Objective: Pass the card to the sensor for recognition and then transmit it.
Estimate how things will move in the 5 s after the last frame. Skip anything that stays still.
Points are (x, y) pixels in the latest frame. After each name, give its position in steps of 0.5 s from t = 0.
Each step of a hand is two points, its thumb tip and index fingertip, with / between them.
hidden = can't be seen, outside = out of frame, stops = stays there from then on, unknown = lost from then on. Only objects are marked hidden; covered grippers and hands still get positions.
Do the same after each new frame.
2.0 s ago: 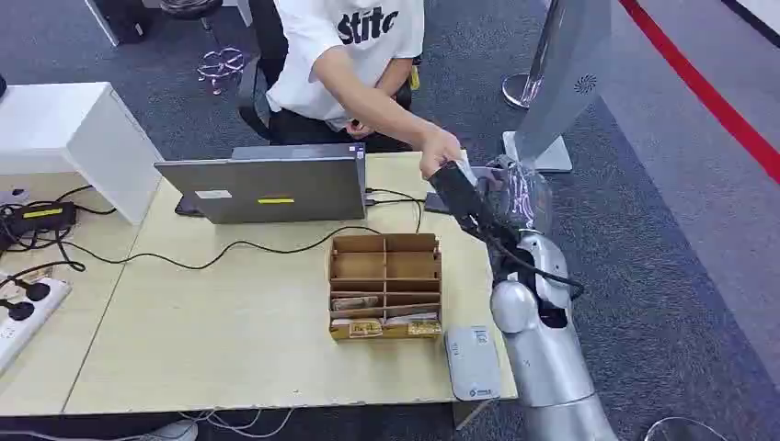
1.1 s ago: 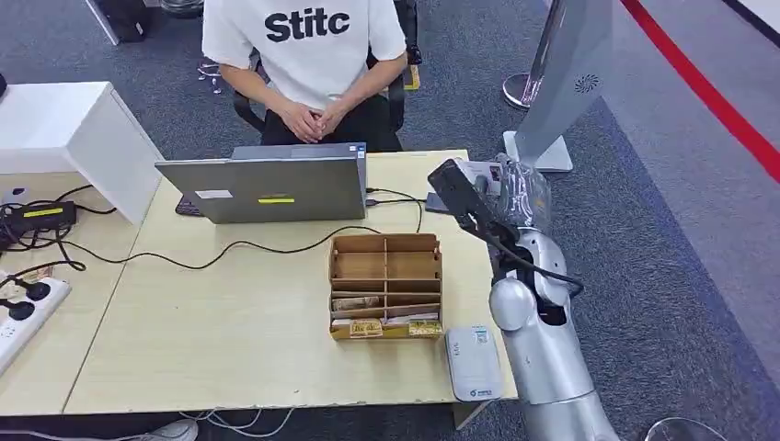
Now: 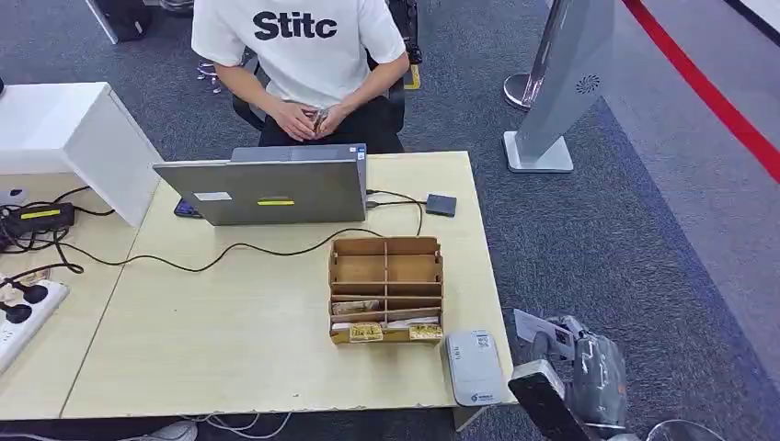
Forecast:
white card: (542, 330) (503, 352) (490, 359) (490, 362) (492, 360) (482, 306) (439, 217) (418, 196) (373, 162) (321, 121) (317, 119)
robot hand: (541, 335)/(553, 322) (503, 355)/(512, 341) (489, 361)/(500, 346) (489, 363)/(499, 348) (491, 361)/(501, 347) (481, 308)/(490, 295) (440, 220)/(448, 203) (422, 197)/(430, 179) (412, 213)/(442, 152) (402, 235)/(459, 119) (448, 364)/(506, 269)
human hand on the left: (316, 112)/(314, 132) (319, 116)/(319, 134) (319, 115)/(322, 131) (320, 115)/(324, 131) (319, 113)/(322, 129) (317, 105)/(320, 126) (307, 92)/(315, 102) (386, 165)/(398, 176) (364, 150)/(371, 161) (311, 108)/(310, 117) (314, 121)/(317, 136)
human hand on the right: (321, 117)/(311, 133) (322, 119)/(311, 133) (322, 118)/(312, 133) (323, 120)/(312, 134) (321, 118)/(311, 131) (320, 118)/(308, 131) (315, 133)/(312, 144) (326, 138)/(328, 148) (327, 135)/(325, 145) (324, 129)/(317, 140) (321, 125)/(314, 141)

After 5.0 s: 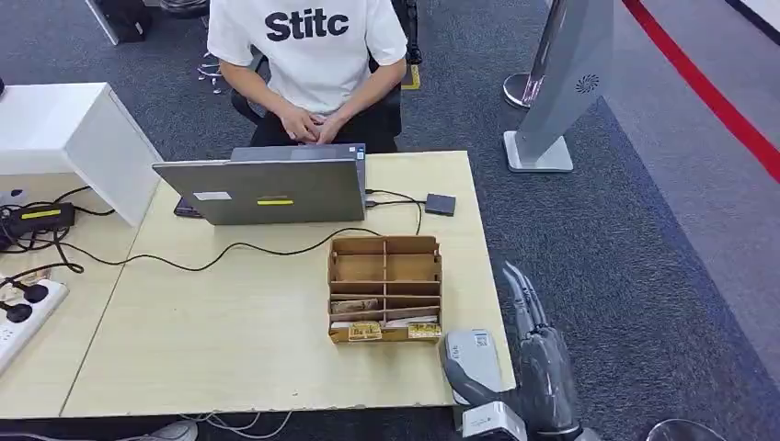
white card: (317, 119) (319, 128) (317, 122) (309, 117) (298, 118) (319, 117) (368, 112) (372, 111) (363, 113) (363, 115) (368, 121)
yellow patterned card: (424, 331) (424, 331) (424, 331) (424, 331) (424, 331) (424, 331) (424, 331) (424, 331) (426, 312) (440, 276) (435, 230)
robot hand: (448, 364)/(506, 269) (463, 363)/(492, 284) (448, 372)/(458, 296) (442, 366)/(434, 296) (438, 364)/(429, 295) (434, 358)/(425, 289) (430, 355)/(420, 286) (428, 346)/(420, 289) (432, 319)/(428, 305) (449, 282)/(448, 268) (449, 233)/(451, 215)
human hand on the left: (314, 121)/(317, 136) (317, 123)/(317, 140) (313, 115)/(317, 136) (306, 113)/(309, 132) (296, 114)/(297, 131) (316, 116)/(321, 130) (364, 107)/(373, 121) (369, 105)/(379, 118) (361, 109)/(370, 123) (345, 99)/(355, 102) (350, 124)/(347, 131)
human hand on the right: (321, 125)/(314, 141) (327, 127)/(319, 143) (324, 119)/(313, 137) (309, 120)/(302, 137) (298, 121)/(288, 137) (319, 117)/(311, 135) (369, 105)/(364, 122) (374, 104)/(370, 122) (369, 108)/(363, 125) (369, 109)/(363, 127) (374, 115)/(366, 132)

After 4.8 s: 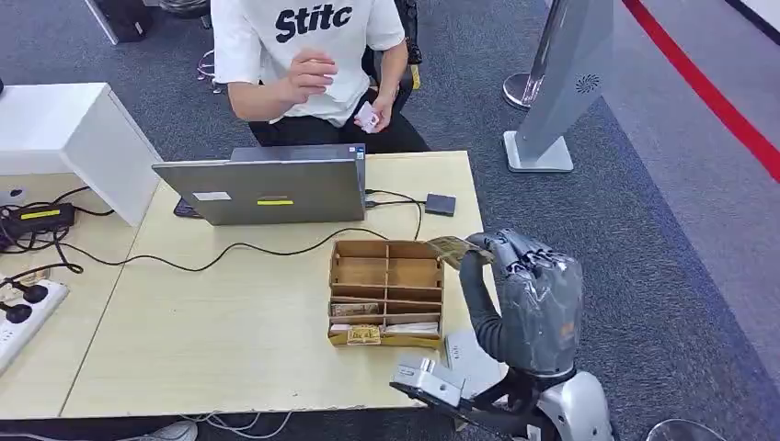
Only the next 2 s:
white card: (367, 117) (370, 128) (381, 124) (356, 121) (331, 118)
yellow patterned card: (453, 251) (407, 200) (390, 161) (348, 144) (307, 126)
robot hand: (470, 257)/(472, 241) (417, 197)/(420, 177) (395, 180)/(401, 149) (456, 194)/(485, 162) (517, 207)/(568, 175)
human hand on the left: (324, 80)/(336, 67) (388, 190)/(362, 228) (381, 164)/(384, 184) (344, 144)/(348, 158) (307, 123)/(312, 133)
human hand on the right: (373, 111)/(364, 128) (377, 122)/(369, 139) (389, 117)/(379, 134) (363, 114)/(352, 130) (337, 110)/(325, 126)

